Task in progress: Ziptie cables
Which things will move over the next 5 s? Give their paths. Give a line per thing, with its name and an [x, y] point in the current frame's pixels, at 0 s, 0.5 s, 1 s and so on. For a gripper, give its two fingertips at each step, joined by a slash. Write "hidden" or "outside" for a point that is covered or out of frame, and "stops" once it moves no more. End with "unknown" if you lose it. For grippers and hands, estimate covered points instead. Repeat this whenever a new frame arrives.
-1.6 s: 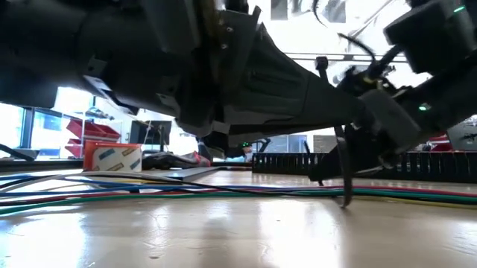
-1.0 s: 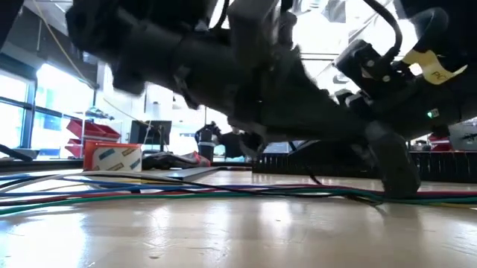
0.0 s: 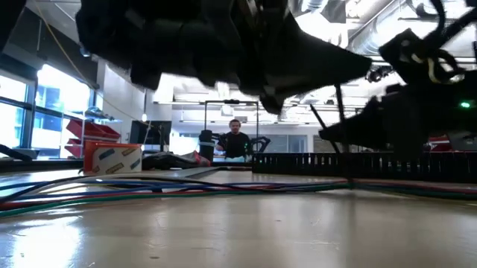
black zip tie: [341, 138] [358, 142] [370, 144] [372, 140] [385, 140] [392, 144] [405, 167] [356, 173] [337, 173] [338, 165] [340, 159]
robot's left gripper: [373, 72]/[373, 72] [393, 83]/[393, 83] [394, 87]/[394, 87] [399, 71]/[399, 71] [451, 79]/[451, 79] [467, 116]/[467, 116] [436, 142]/[436, 142] [344, 166]/[344, 166] [317, 153]/[317, 153] [341, 127]/[341, 127] [360, 107]/[360, 107]
robot's right gripper: [323, 137]/[323, 137] [329, 143]/[329, 143] [331, 142]/[331, 142] [349, 141]/[349, 141] [362, 139]/[362, 139] [363, 148]/[363, 148] [358, 161]/[358, 161] [326, 161]/[326, 161] [318, 164]/[319, 164] [341, 129]/[349, 123] [359, 145]/[368, 138]

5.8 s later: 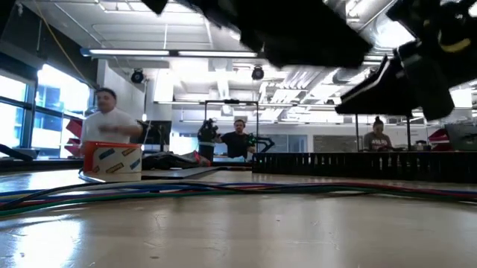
black zip tie: [350, 192] [322, 191] [303, 192] [288, 193] [294, 194] [301, 196] [301, 196] [299, 195] [296, 187] [324, 168] [349, 153]
robot's left gripper: [362, 57]/[369, 43] [241, 129]/[234, 123] [241, 169]/[236, 169] [236, 176]/[232, 175] [333, 188]/[333, 184] [272, 106]/[272, 104] [219, 110]/[218, 111] [179, 138]/[176, 138] [197, 128]/[195, 127] [256, 95]/[257, 90] [343, 123]/[352, 119]
robot's right gripper: [335, 108]/[340, 100] [405, 163]/[398, 165] [367, 185]/[367, 185] [320, 156]/[319, 151] [331, 120]/[330, 117] [330, 121]/[316, 122] [308, 191]/[271, 175] [290, 217]/[278, 210] [256, 189]/[256, 189] [338, 126]/[338, 126] [376, 73]/[376, 73]

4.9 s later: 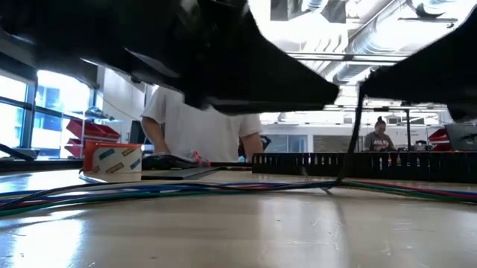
black zip tie: [347, 153] [355, 154] [359, 155] [361, 157] [362, 161] [362, 165] [362, 167] [362, 168] [364, 162] [369, 153] [366, 145]
robot's left gripper: [331, 106]/[339, 101] [376, 137]/[393, 138] [391, 100]/[391, 100] [392, 113]/[392, 113] [394, 122]/[394, 122] [397, 126]/[397, 126] [394, 134]/[394, 134] [394, 137]/[394, 137] [369, 109]/[369, 109] [360, 107]/[360, 107] [336, 94]/[336, 94]
robot's right gripper: [370, 85]/[370, 85] [383, 70]/[383, 70] [384, 72]/[384, 72] [401, 34]/[400, 37] [308, 163]/[312, 165] [294, 167]/[299, 171] [301, 165]/[303, 172] [295, 178]/[295, 182] [305, 178]/[305, 178] [304, 143]/[304, 143] [329, 158]/[329, 158]

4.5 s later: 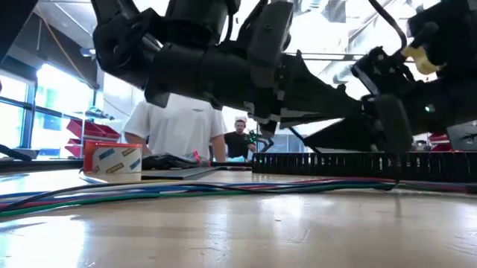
black zip tie: [369, 153] [366, 145] [384, 142] [388, 173] [358, 185] [373, 188] [392, 192] [411, 199] [416, 201] [421, 199] [420, 194]
robot's left gripper: [360, 107]/[360, 107] [336, 94]/[336, 94] [360, 86]/[360, 86] [345, 121]/[345, 121] [310, 154]/[310, 154] [314, 192]/[314, 192] [319, 182]/[319, 182] [316, 150]/[316, 150] [324, 146]/[324, 146] [326, 143]/[326, 143] [336, 135]/[336, 135]
robot's right gripper: [304, 143]/[304, 143] [329, 158]/[329, 158] [328, 171]/[328, 171] [334, 153]/[333, 154] [379, 139]/[363, 152] outside outside [439, 191]/[439, 191] [416, 208]/[416, 207] [422, 194]/[422, 194] [440, 166]/[440, 166]

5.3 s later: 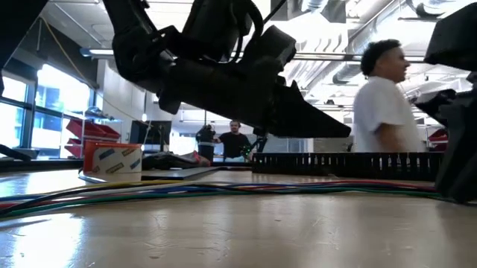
black zip tie: [419, 194] [410, 193] [416, 194] [421, 195] [422, 190] [418, 173] [414, 156] [413, 153] [413, 153] [413, 155] [412, 161]
robot's left gripper: [350, 133]/[350, 133] [350, 137]/[350, 137] [349, 137]/[349, 137] [349, 138]/[349, 138] [350, 137]/[350, 137] [366, 118]/[366, 118] [420, 113]/[432, 112] [429, 120]/[434, 120] [431, 119]/[431, 119] [433, 137]/[433, 137] [428, 151]/[428, 151]
robot's right gripper: [458, 200]/[446, 195] outside/[466, 181] outside outside [429, 229]/[429, 229] [402, 128]/[402, 128] [423, 95]/[423, 95] [424, 96]/[424, 96] [471, 109]/[462, 111] [416, 109]/[420, 113] [377, 167]/[390, 175]

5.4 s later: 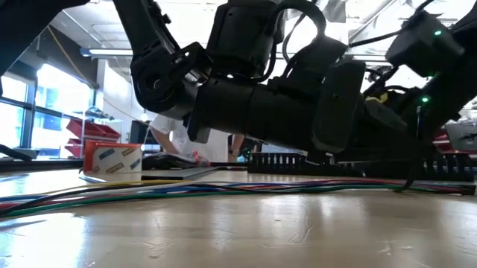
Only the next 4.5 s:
black zip tie: [411, 165] [411, 165] [412, 163] [420, 148] [420, 146] [384, 161] [323, 153] [324, 144] [354, 143] [317, 148]
black slotted cable duct: [360, 165] [350, 165] stops
robot's left gripper: [428, 151]/[428, 151] [428, 151]/[428, 151] [429, 150]/[429, 150] [430, 132]/[430, 132] [433, 165]/[433, 165] [366, 148]/[366, 148] [284, 134]/[284, 134] [326, 99]/[326, 99] [368, 99]/[368, 99] [336, 126]/[336, 126]
robot's right gripper: [356, 168]/[369, 174] [349, 178]/[357, 181] [361, 184]/[362, 184] [377, 144]/[377, 144] [365, 147]/[365, 147] [329, 150]/[329, 150] [263, 136]/[263, 136] [294, 154]/[294, 154] [302, 154]/[302, 154] [266, 143]/[266, 143]

